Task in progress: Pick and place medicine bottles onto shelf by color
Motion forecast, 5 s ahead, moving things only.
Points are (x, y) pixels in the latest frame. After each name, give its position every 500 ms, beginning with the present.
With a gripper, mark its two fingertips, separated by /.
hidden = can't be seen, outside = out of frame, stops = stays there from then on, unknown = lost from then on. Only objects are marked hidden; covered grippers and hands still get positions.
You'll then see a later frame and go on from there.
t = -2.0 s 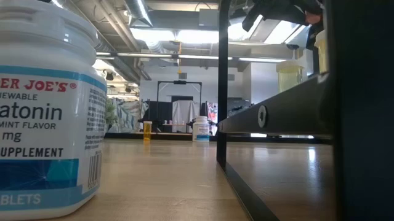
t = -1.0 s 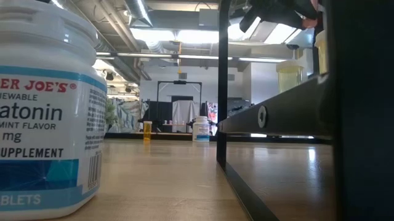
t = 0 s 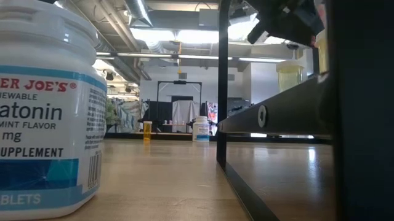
pink medicine bottle: (322, 26) (324, 28) (324, 29) (323, 31) (323, 33) (323, 36) (320, 37) hidden hidden hidden hidden
robot's left gripper: (318, 43)/(325, 39) (320, 45)/(327, 40) (320, 45)/(327, 41) (320, 45)/(327, 41) (318, 47)/(326, 42) (314, 48)/(328, 40) (308, 32)/(322, 22) (284, 8)/outside outside outside outside
robot's right gripper: outside/(317, 15) (345, 5)/(322, 24) (338, 6)/(315, 24) (331, 16)/(316, 28) (328, 18)/(315, 29) (329, 18)/(315, 30) (326, 22)/(316, 33) (356, 18)/(343, 30) outside outside outside

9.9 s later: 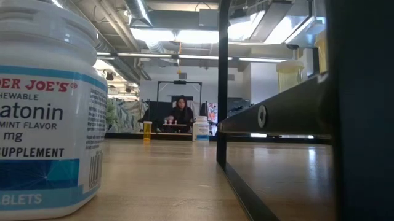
robot's left gripper: outside outside outside outside outside outside outside outside outside (306, 13)/(316, 1) (306, 13)/(316, 1)

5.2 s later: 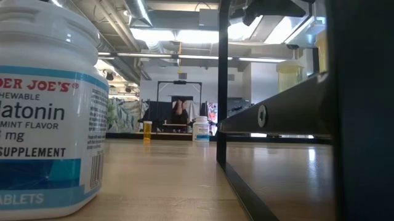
pink medicine bottle: hidden hidden hidden hidden hidden hidden hidden (310, 17) (304, 16) stops
robot's left gripper: (306, 13)/(316, 1) (306, 13)/outside (306, 12)/outside (306, 12)/outside (304, 16)/(314, 3) (300, 10)/outside (295, 10)/outside (296, 9)/outside (293, 13)/(302, 1) (289, 18)/(298, 8) (287, 20)/(296, 10)
robot's right gripper: outside outside outside outside outside outside (372, 62)/(363, 64) (317, 28)/(311, 31) (307, 29)/(302, 31) (305, 29)/(300, 31) (302, 26)/(298, 29)

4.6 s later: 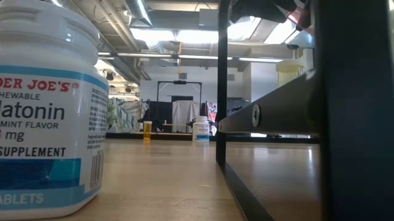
pink medicine bottle: (302, 18) (302, 18) (302, 18) (300, 17) (290, 10) (280, 4) hidden hidden hidden hidden hidden
robot's left gripper: (287, 20)/(295, 11) (287, 19)/(296, 10) (289, 18)/(295, 11) (290, 16)/(294, 12) (287, 19)/(291, 15) (268, 8)/(271, 3) outside outside outside stops
robot's right gripper: (305, 29)/(300, 31) (302, 26)/(297, 28) (300, 25)/(296, 27) (301, 26)/(296, 29) (308, 22)/(294, 28) outside outside outside outside stops

